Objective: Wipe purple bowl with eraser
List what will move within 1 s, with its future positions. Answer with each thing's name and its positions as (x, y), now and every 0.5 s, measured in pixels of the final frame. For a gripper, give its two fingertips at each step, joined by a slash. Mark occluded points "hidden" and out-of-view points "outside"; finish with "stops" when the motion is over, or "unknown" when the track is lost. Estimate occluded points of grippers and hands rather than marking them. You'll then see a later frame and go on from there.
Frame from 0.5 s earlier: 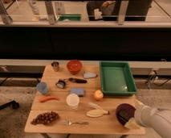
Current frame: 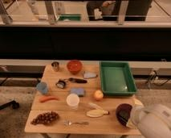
robot's right gripper: (129, 120)/(133, 97) (131, 118)/(135, 95) (132, 118)/(135, 95)

